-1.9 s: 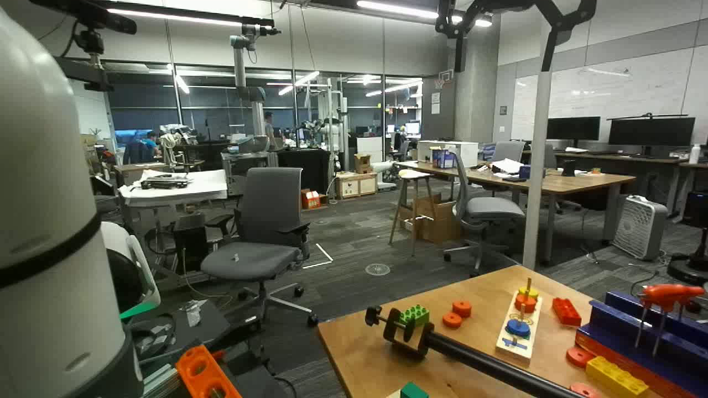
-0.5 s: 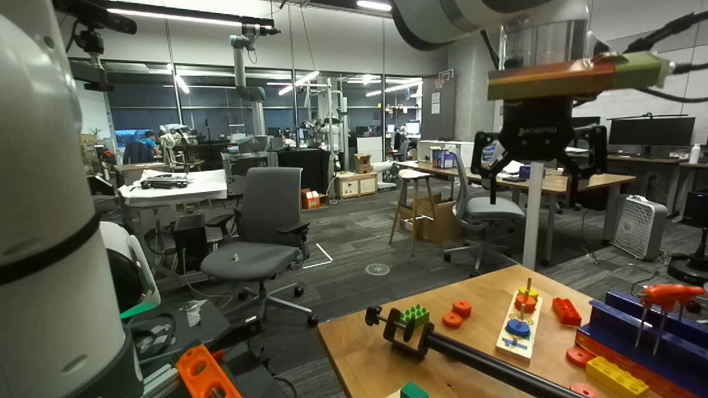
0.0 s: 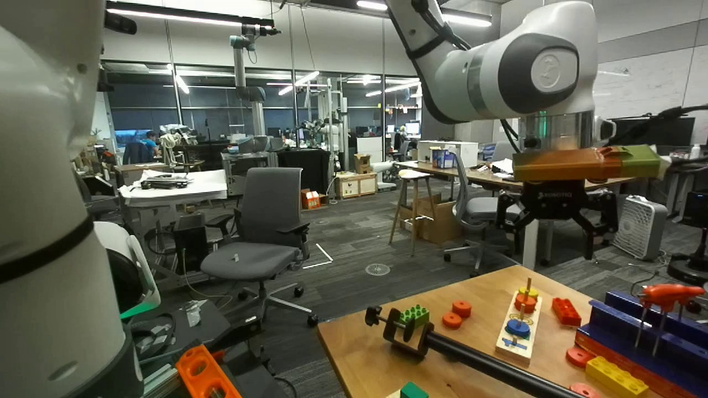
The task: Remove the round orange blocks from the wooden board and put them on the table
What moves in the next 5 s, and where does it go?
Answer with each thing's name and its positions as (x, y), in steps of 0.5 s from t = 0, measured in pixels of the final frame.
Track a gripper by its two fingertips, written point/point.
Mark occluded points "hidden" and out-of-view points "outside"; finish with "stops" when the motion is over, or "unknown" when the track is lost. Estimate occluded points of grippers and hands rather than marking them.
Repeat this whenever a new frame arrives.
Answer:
gripper: (584, 258)/(519, 254) (582, 276)/(523, 270) (548, 278)/(496, 270) (547, 298)/(497, 287) (551, 301)/(502, 291) (553, 302)/(505, 292) (555, 305)/(507, 295) (554, 308)/(507, 298) (554, 305)/(507, 295) (543, 309)/(515, 303) (539, 308)/(518, 303)

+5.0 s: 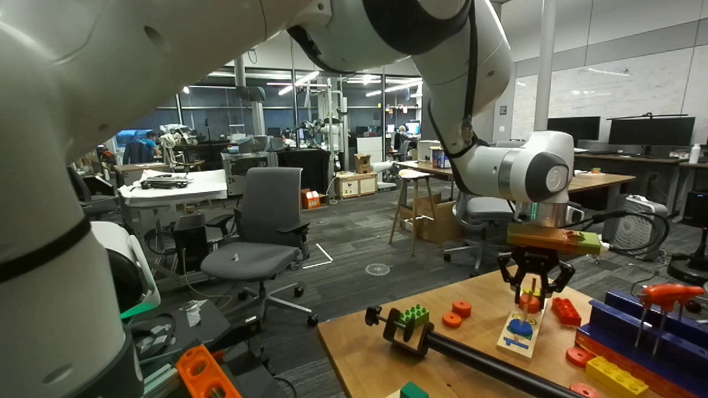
round orange block: (529, 303) (531, 294) (533, 286) (531, 272) (521, 272) (499, 275) (484, 284) (480, 292) (477, 297) stops
gripper: (539, 308)/(518, 303) (541, 296)/(521, 293) (543, 289)/(523, 285) (541, 275)/(521, 272) (533, 272)/(514, 270) (507, 280)/(489, 277) (490, 289)/(472, 285) (487, 296)/(469, 292) (495, 300)/(462, 292) (533, 267)/(488, 262) (595, 186)/(537, 195)

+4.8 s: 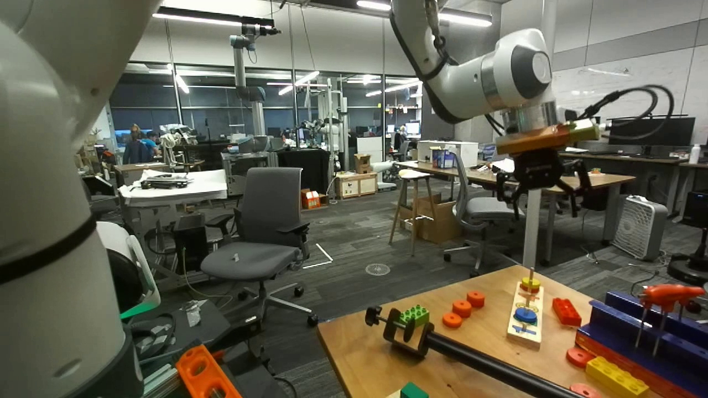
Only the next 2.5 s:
gripper: (572, 218)/(520, 221) (625, 140)/(557, 160) (638, 86)/(552, 122) (549, 116)/(470, 131) (507, 138)/(434, 142) (504, 140)/(432, 143)

